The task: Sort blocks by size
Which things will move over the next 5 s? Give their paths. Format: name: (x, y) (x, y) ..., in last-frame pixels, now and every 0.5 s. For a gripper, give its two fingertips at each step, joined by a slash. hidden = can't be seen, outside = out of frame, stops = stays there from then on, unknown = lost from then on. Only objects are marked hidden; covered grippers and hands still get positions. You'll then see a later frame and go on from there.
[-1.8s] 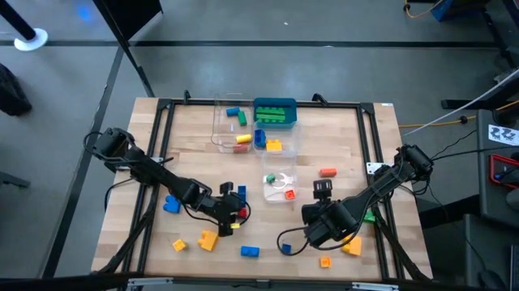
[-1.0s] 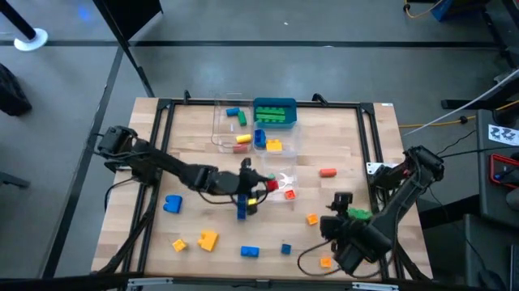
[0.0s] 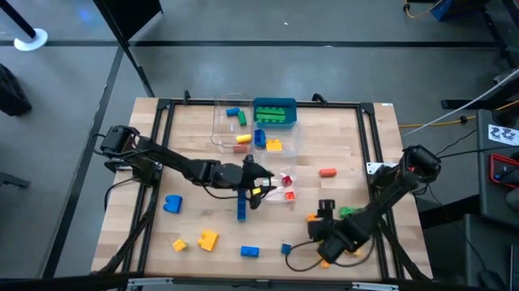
small yellow block: (312, 219) hidden hidden hidden (286, 197) hidden (273, 196) stops
robot's left gripper: (275, 177)/(277, 187) (271, 198)/(272, 208) (267, 212)/(267, 224) (249, 212)/(249, 224) (219, 223)/(222, 232) (205, 232)/(209, 240) (205, 232)/(210, 240) (209, 234)/(214, 242) (217, 236)/(221, 244) (239, 245)/(239, 255) (242, 243)/(241, 255)
robot's right gripper: (316, 232)/(315, 218) (313, 222)/(311, 210) (310, 225)/(309, 216) (298, 223)/(296, 214) (281, 188)/(280, 179) (280, 179)/(280, 171) (280, 184)/(281, 170) (280, 185)/(281, 169) (278, 196)/(277, 179) (286, 225)/(282, 207) (293, 238)/(289, 219)

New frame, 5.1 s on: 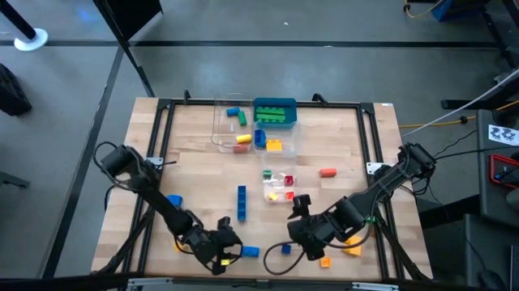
medium blue block: (250, 251) (250, 251) (250, 251) (250, 251) (251, 252) (254, 250) (267, 197) (272, 143) (273, 131) (276, 133) (278, 134)
robot's left gripper: (243, 245)/(242, 257) (245, 244)/(244, 256) (245, 245)/(245, 257) (248, 247)/(248, 259) (250, 247)/(250, 258) (251, 250)/(251, 256) (269, 198)/(271, 204) (269, 132)/(272, 135) (268, 130)/(272, 134) (268, 132)/(274, 138) (271, 140)/(276, 146)
robot's right gripper: (293, 238)/(289, 219) (292, 237)/(288, 218) (292, 237)/(288, 218) (292, 237)/(288, 218) (292, 237)/(288, 218) (303, 236)/(299, 218) (322, 229)/(319, 210) (338, 220)/(336, 203) (335, 197)/(333, 181) (331, 184)/(329, 169) (328, 177)/(326, 163)

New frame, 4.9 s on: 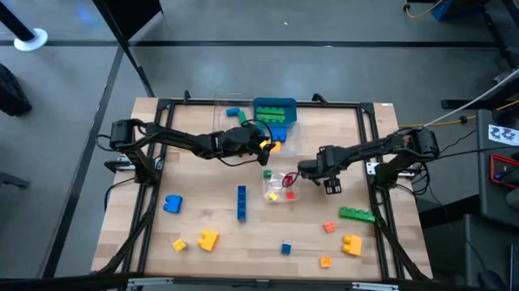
red-orange cylinder: hidden hidden hidden (330, 171) (330, 171) (330, 171) hidden hidden hidden (238, 133) (230, 135)
robot's left gripper: (271, 139)/(276, 145) (273, 148)/(277, 154) (274, 150)/(278, 157) (274, 150)/(278, 158) (274, 150)/(278, 157) (274, 150)/(278, 157) (274, 150)/(278, 158) (263, 148)/(266, 157) (215, 163)/(219, 170) (198, 187)/(204, 191) (181, 201)/(189, 203)
robot's right gripper: (330, 179)/(328, 165) (326, 173)/(325, 164) (323, 173)/(323, 166) (322, 175)/(321, 167) (323, 172)/(322, 165) (328, 173)/(328, 160) (331, 175)/(330, 168) (319, 166)/(318, 160) (263, 143)/(263, 134) (233, 133)/(234, 125) (232, 136)/(234, 125)

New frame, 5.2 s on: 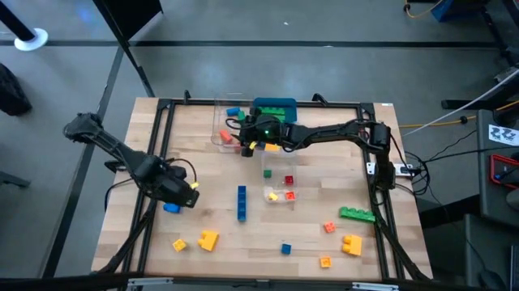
blue curved block: (172, 204) (172, 204) (171, 204) (172, 204) (181, 204) (190, 204) (197, 204) hidden (273, 133) (280, 137) (286, 145)
robot's left gripper: (177, 201)/(186, 204) (176, 198)/(185, 202) (175, 197)/(183, 201) (169, 195)/(177, 199) (165, 204)/(173, 207) (170, 203)/(170, 204) (208, 192)/(209, 193) (268, 152)/(268, 152) (269, 128)/(270, 129) (270, 124)/(275, 128) (271, 125)/(278, 129)
robot's right gripper: (231, 134)/(233, 123) (232, 143)/(232, 129) (261, 132)/(261, 117) (286, 138)/(286, 123) (297, 156)/(296, 141) (306, 170)/(304, 154) (329, 177)/(330, 162) (342, 207)/(342, 194) (332, 228)/(331, 214) (331, 236)/(327, 224) (333, 232)/(329, 220)

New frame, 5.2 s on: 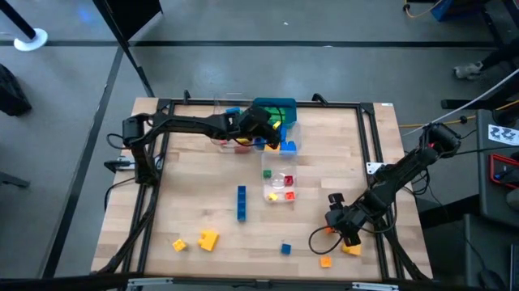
small orange block: (329, 227) hidden hidden (291, 201) (286, 186) (278, 175) stops
long blue block: (242, 203) (242, 203) (242, 203) (242, 203) (242, 203) hidden hidden hidden hidden (260, 158) (268, 126)
robot's left gripper: (275, 129)/(281, 133) (279, 143)/(283, 147) (276, 181)/(277, 188) (267, 218)/(267, 228) (256, 221)/(259, 230) (243, 202)/(249, 208) (242, 206)/(249, 212) (242, 205)/(248, 210) (245, 207)/(246, 207) (250, 200)/(250, 200) (274, 125)/(275, 125)
robot's right gripper: (332, 232)/(328, 220) (331, 231)/(327, 219) (323, 233)/(320, 225) (297, 214)/(294, 206) (287, 182)/(286, 173) (287, 181)/(285, 170) (287, 181)/(285, 170) (294, 174)/(292, 162) (321, 164)/(320, 151) (338, 175)/(339, 163) (336, 208)/(334, 196)

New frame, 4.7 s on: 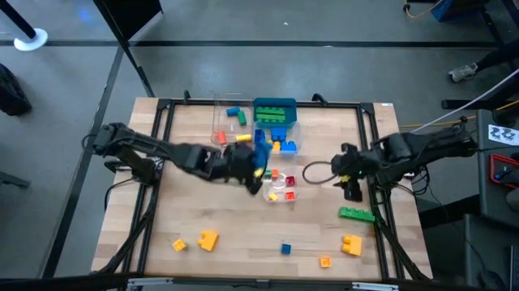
long blue block: (260, 158) (272, 105) (273, 109) (274, 113) (275, 117) stops
long green block: (357, 214) (357, 214) (357, 214) (357, 214) (357, 214) hidden hidden (319, 192) (307, 171) (287, 134) (273, 110)
robot's left gripper: (261, 166)/(261, 167) (272, 110)/(272, 111) (271, 102)/(272, 103) (269, 102)/(273, 106) (270, 101)/(274, 105) (270, 102)/(275, 106) (275, 103)/(280, 107) (277, 106)/(281, 112) (244, 142)/(247, 148) (230, 168)/(234, 175) (237, 188)/(240, 194)
robot's right gripper: (334, 186)/(333, 174) (339, 213)/(338, 202) (346, 217)/(348, 206) (351, 212)/(355, 202) (349, 222)/(352, 212) (349, 216)/(352, 206) (348, 213)/(350, 206) (326, 206)/(327, 198) (295, 164)/(295, 156) (279, 126)/(280, 118) (273, 114)/(274, 106)

